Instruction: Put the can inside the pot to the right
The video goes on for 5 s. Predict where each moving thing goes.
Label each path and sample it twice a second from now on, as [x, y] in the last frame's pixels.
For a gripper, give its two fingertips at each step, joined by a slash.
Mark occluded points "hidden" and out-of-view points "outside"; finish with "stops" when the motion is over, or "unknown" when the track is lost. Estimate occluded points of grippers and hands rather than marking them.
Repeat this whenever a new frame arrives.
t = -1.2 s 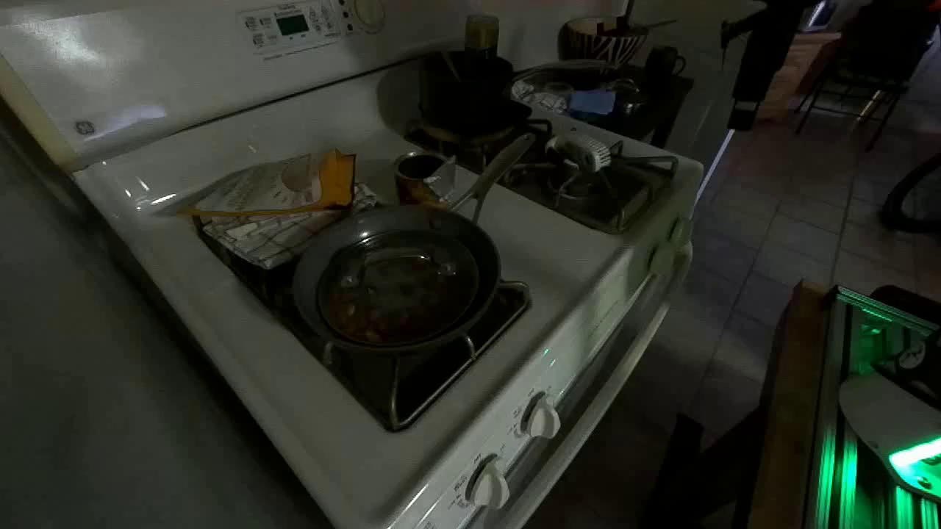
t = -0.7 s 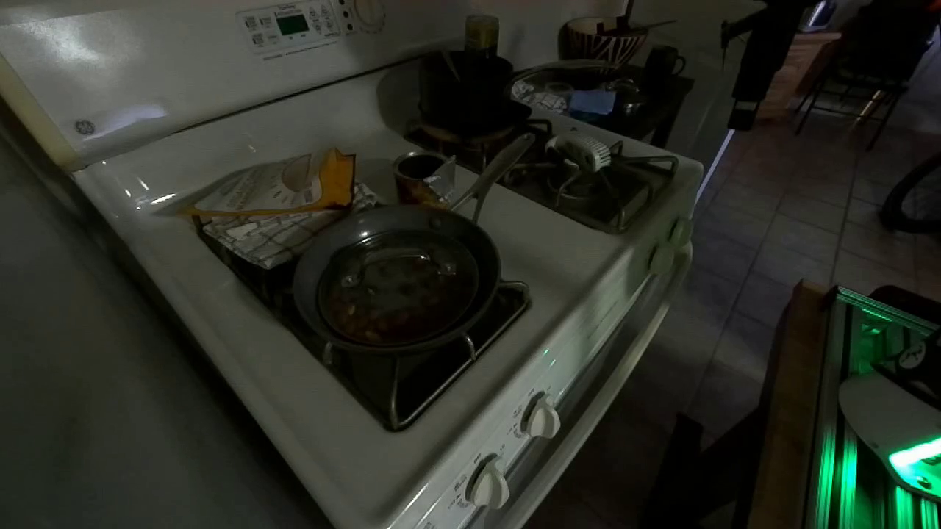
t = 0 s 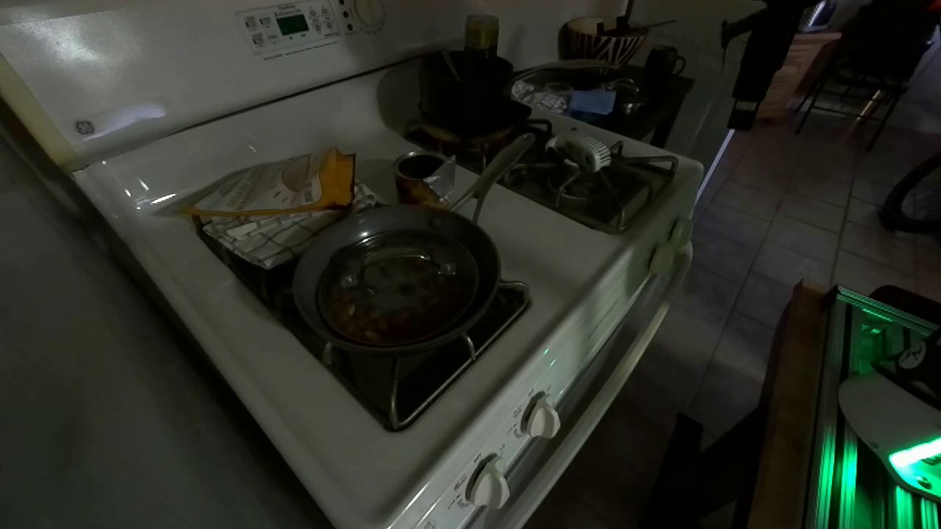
gripper: [755, 89]/[739, 127] [755, 89]/[739, 127] [750, 88]/[728, 120] [669, 50]/[619, 51] [626, 57]/[567, 54] [600, 74]/[539, 71] [499, 101]/[439, 93] [464, 146]/[409, 144] [449, 164]/[413, 164] [443, 170]/[423, 170] [438, 169]/[432, 169]

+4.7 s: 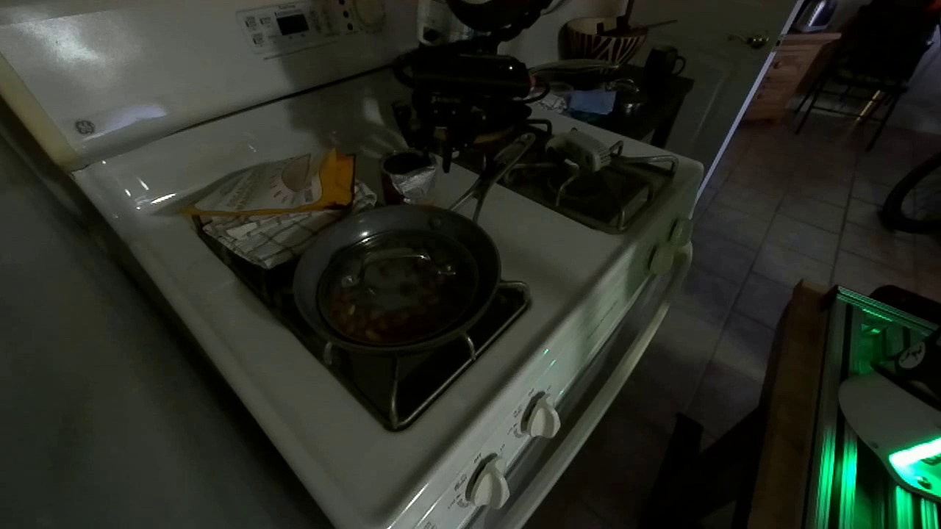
open can with peeled foil lid: [409, 179] [416, 153] [434, 109] [448, 61] [454, 35] [447, 41] [449, 41] [450, 44] [449, 57] [451, 66] [453, 69]
gripper: [446, 171]/[425, 171] [438, 159]/[432, 159] [467, 99]/[460, 99] [492, 27]/[484, 26] [486, 34]/[479, 33] [477, 43]/[470, 41] [474, 45]/[468, 44] [480, 45]/[474, 43] [477, 58]/[471, 57] [481, 67]/[475, 66] [497, 73]/[473, 71]

